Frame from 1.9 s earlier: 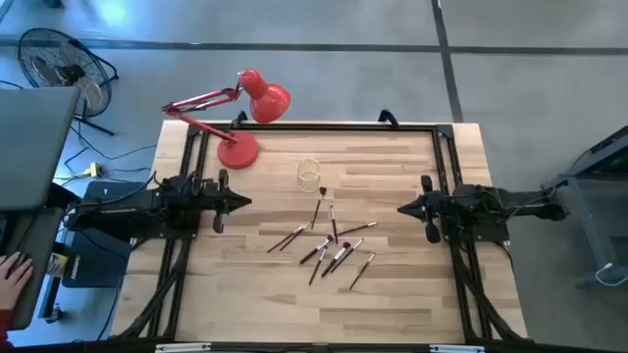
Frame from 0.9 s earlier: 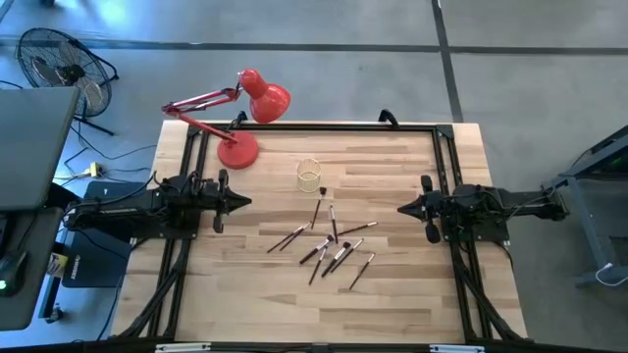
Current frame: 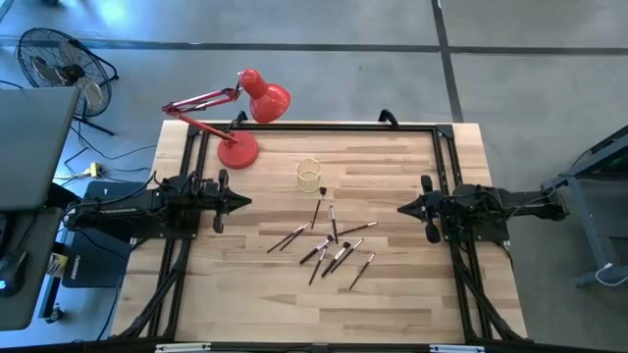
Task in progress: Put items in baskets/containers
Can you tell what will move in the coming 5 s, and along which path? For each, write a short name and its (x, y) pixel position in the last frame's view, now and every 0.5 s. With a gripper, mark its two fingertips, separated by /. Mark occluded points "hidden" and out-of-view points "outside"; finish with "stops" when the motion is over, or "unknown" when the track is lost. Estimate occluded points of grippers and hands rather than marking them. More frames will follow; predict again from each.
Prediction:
robot's right gripper: (398, 211)/(398, 211) (398, 211)/(398, 211) (398, 211)/(398, 211) (398, 211)/(398, 211) (398, 210)/(398, 210) (403, 198)/(403, 198) (386, 178)/(386, 178) (387, 191)/(388, 187) (385, 214)/(385, 209) (380, 226)/(379, 222) (377, 226)/(377, 221)

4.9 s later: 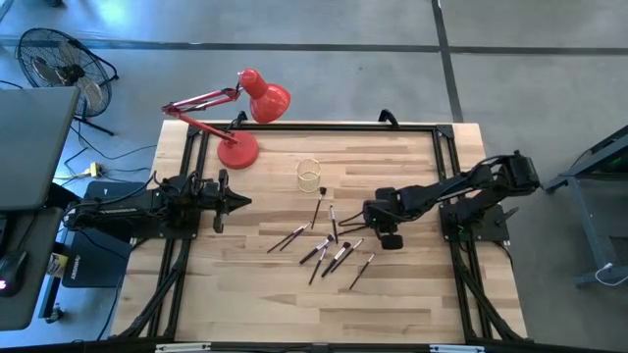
thin black makeup brush: (357, 228) (357, 228) (356, 224) (356, 224) (357, 221) (357, 221) (354, 219) (350, 218) stops
robot's left gripper: (251, 202)/(251, 202) (251, 202)/(251, 202) (251, 200)/(251, 200) (251, 194)/(251, 195) (270, 206)/(270, 206) (309, 219)/(309, 219) (331, 224)/(331, 224) (336, 218)/(336, 226) (332, 212)/(332, 220) stops
robot's right gripper: (378, 226)/(378, 221) (376, 226)/(376, 225) (376, 225)/(376, 225) (376, 225)/(376, 225) (378, 222)/(378, 222) (378, 223)/(378, 223) (375, 223)/(375, 223) (368, 225)/(368, 225) (362, 222)/(362, 222) stops

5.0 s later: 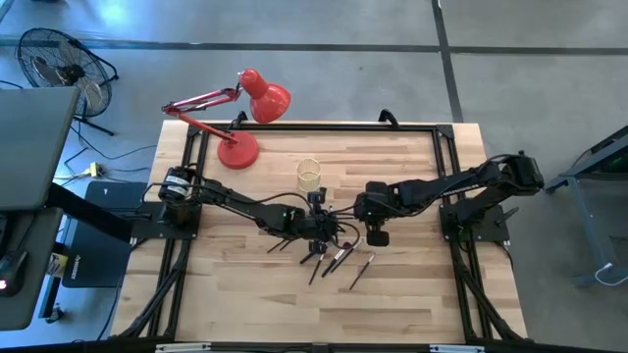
thin black makeup brush: (346, 217) (342, 214) (333, 207) (337, 196) (343, 193) (343, 195) (347, 196) (342, 186) (323, 166) (313, 168) (307, 175)
robot's left gripper: (334, 216)/(334, 217) (328, 218)/(328, 218) (318, 214)/(318, 214) (331, 199)/(332, 199) (336, 199)/(336, 200) (336, 202)/(337, 203) (336, 206)/(338, 211) (318, 198)/(322, 205) (289, 202)/(293, 207) stops
robot's right gripper: (363, 220)/(363, 220) (367, 225)/(368, 219) (372, 218)/(375, 211) (363, 198)/(365, 192) (347, 194)/(350, 187) (351, 186)/(353, 182) (350, 190)/(350, 189) (345, 183)/(345, 183) (323, 156)/(323, 155) (304, 158)/(305, 157) (309, 160)/(311, 156)

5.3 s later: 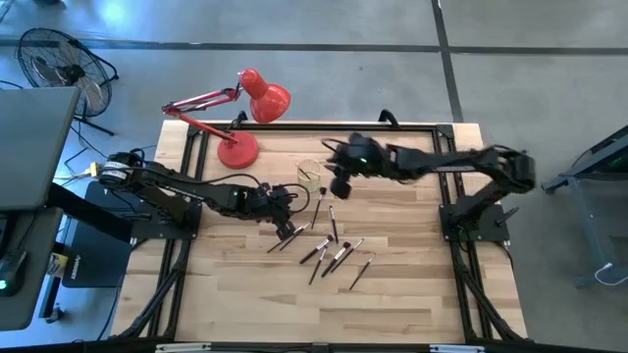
thick black makeup brush: (316, 250) (316, 250) (316, 250) (315, 249) (313, 248) (312, 247) (311, 244) (311, 240) hidden (305, 187) (306, 164)
robot's left gripper: (291, 208)/(294, 213) (306, 220)/(309, 226) (321, 229)/(323, 236) (326, 232)/(328, 239) (328, 236)/(330, 242) (327, 237)/(329, 243) (322, 238)/(323, 242) (332, 233)/(333, 235) (329, 209)/(329, 211) (303, 174)/(304, 176) (309, 153)/(310, 155)
robot's right gripper: (326, 167)/(328, 163) (366, 209)/(366, 209) (371, 211)/(371, 211) stops

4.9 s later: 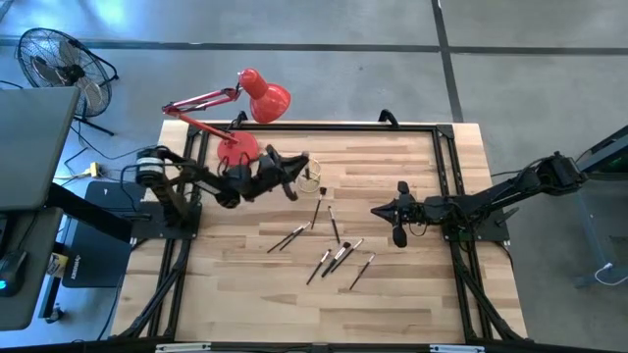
robot's left gripper: (308, 156)/(309, 158) (310, 152)/(311, 154) (309, 153)/(313, 159) (327, 167)/(327, 167) (323, 208)/(323, 208) (295, 226)/(295, 226) (281, 220)/(281, 220) stops
robot's right gripper: (371, 211)/(371, 211) (371, 212)/(371, 212) (371, 212)/(371, 212) (371, 212)/(371, 212) (371, 211)/(371, 211) (371, 211)/(371, 210) (364, 210)/(364, 210) (332, 201)/(333, 200) (330, 204)/(333, 201) stops

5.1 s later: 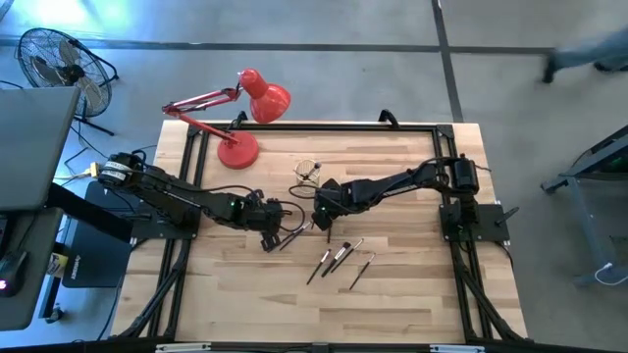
thin brush with silver ferrule: (330, 225) (333, 226) (341, 228) (342, 223) (337, 206) (324, 187) (309, 168) (309, 163) (310, 169) (308, 174) (308, 176)
robot's right gripper: (329, 208)/(333, 205) (330, 211)/(332, 209) (329, 214)/(329, 214) (328, 210)/(328, 210) (329, 195)/(329, 195) (327, 173)/(327, 173) (305, 154)/(305, 154) (302, 148)/(302, 148) (301, 156)/(301, 156) (302, 159)/(303, 157) (311, 162)/(312, 156)

